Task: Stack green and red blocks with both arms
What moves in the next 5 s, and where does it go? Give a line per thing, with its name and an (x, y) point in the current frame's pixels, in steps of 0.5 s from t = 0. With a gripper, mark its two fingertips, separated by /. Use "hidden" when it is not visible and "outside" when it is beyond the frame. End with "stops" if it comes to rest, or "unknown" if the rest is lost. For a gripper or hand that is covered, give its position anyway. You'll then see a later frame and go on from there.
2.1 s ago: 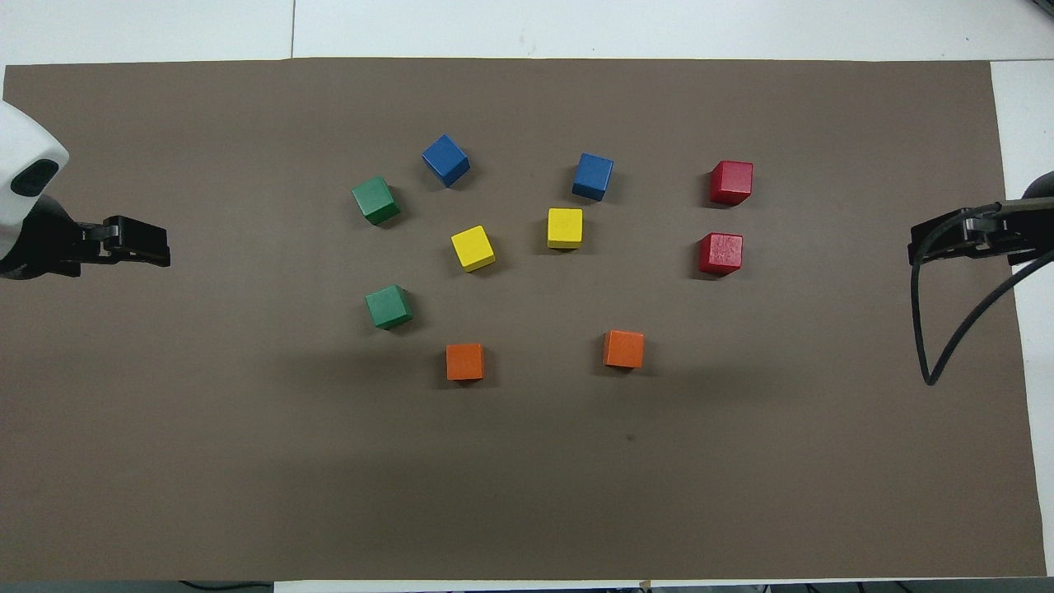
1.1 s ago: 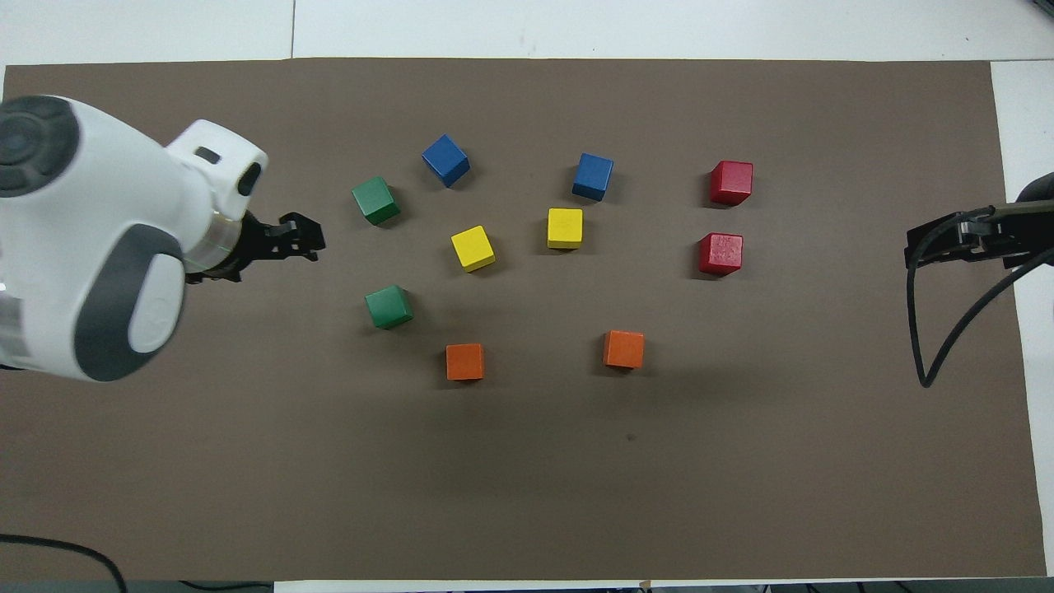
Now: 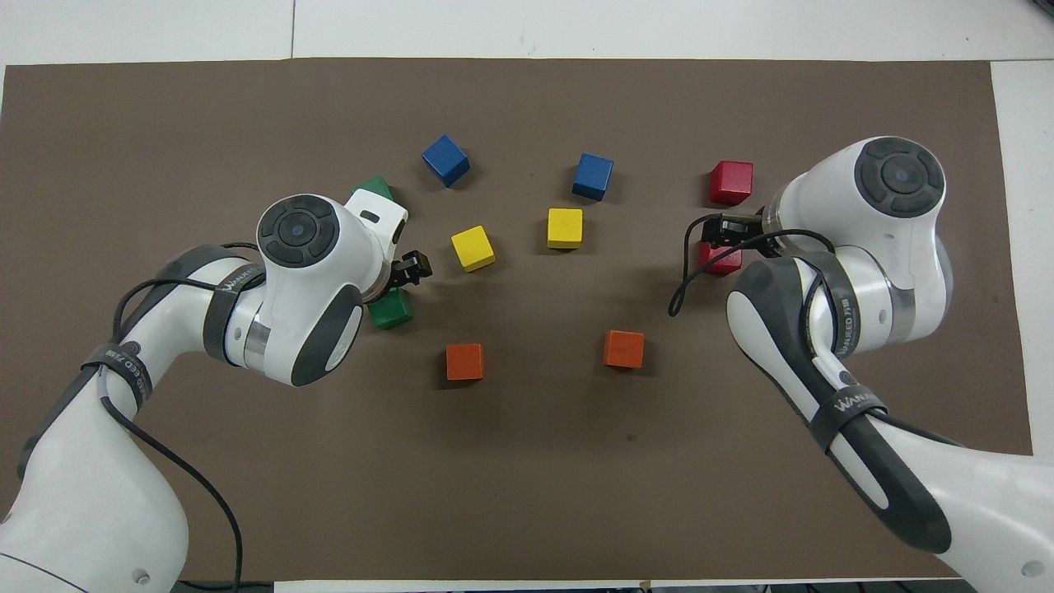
green block: (389, 306) (367, 299) (268, 280) (203, 267) stops
green block: (376, 201) (376, 201) (376, 201) (376, 201) (376, 201) (376, 201) (376, 201) (374, 202) (352, 205) (268, 224) (181, 259)
red block: (720, 252) (720, 252) (725, 251) (788, 234) (832, 226) (826, 223) hidden hidden hidden hidden hidden
robot's left gripper: (410, 274)/(354, 294) (399, 286)/(367, 297) (242, 250)/(206, 254) (218, 249)/(183, 252) (230, 233)/(172, 237) (362, 169)/(304, 190) (379, 160)/(329, 190) (391, 170)/(344, 197) (353, 188)/(321, 200) (188, 243)/(150, 244) (204, 249)/(168, 248)
robot's right gripper: (775, 250)/(715, 240) (760, 261)/(703, 252) (744, 270)/(707, 264) (816, 251)/(780, 247) (837, 249)/(804, 242) (836, 246)/(797, 235) (804, 216)/(746, 200) (777, 202)/(721, 185) (764, 179)/(706, 165) (759, 179)/(704, 166) (745, 185)/(714, 178)

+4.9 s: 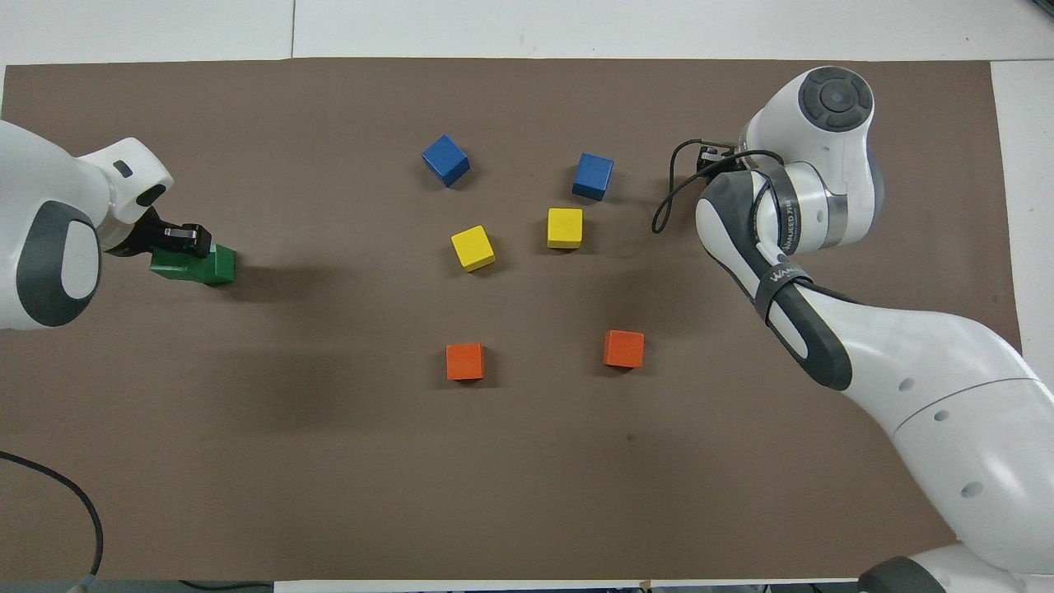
red block: hidden hidden (822, 183) (819, 201) stops
robot's left gripper: (199, 247)/(162, 245) (207, 247)/(171, 246) (208, 243)/(172, 243) (212, 246)/(169, 246) (196, 235)/(131, 236) (132, 246)/(51, 246) (130, 265)/(46, 267) (131, 272)/(47, 273) (115, 269)/(26, 270) (137, 266)/(49, 265) (133, 258)/(45, 258)
robot's right gripper: (745, 185)/(714, 178) (765, 189)/(732, 181) (839, 198)/(803, 195) (831, 205)/(797, 204) (833, 207)/(798, 207) (835, 205)/(797, 203) (850, 204)/(789, 202) (932, 221)/(852, 220) (991, 264)/(900, 261) (996, 273)/(902, 272) (1000, 270)/(905, 269)

